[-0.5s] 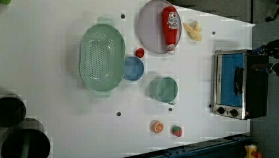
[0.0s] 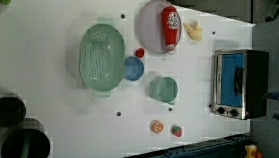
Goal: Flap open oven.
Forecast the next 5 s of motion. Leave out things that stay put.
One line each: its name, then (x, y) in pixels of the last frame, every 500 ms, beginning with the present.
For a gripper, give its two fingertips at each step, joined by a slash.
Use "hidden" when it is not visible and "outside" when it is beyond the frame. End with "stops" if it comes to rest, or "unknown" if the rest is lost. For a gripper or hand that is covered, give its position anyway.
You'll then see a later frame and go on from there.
blue oven door with black handle: (232, 80) (232, 80) (232, 80) (232, 80) (232, 80) (232, 80) (232, 80) (232, 80) (231, 80) (226, 80) (217, 80)
robot gripper: (262, 96)/(264, 98) (261, 96)/(262, 97) (260, 95)/(261, 97) (258, 94)/(260, 96) (256, 89)/(257, 91) (253, 85)/(255, 86) (244, 83)/(245, 85) (240, 82)/(242, 83) (236, 81)/(238, 83) (224, 81)/(227, 82) (210, 81)/(213, 82)

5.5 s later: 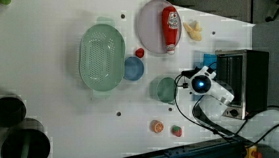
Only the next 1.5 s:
robot gripper: (199, 83)/(202, 84) (196, 76)/(199, 78) (205, 71)/(207, 75) (221, 72)/(224, 75)

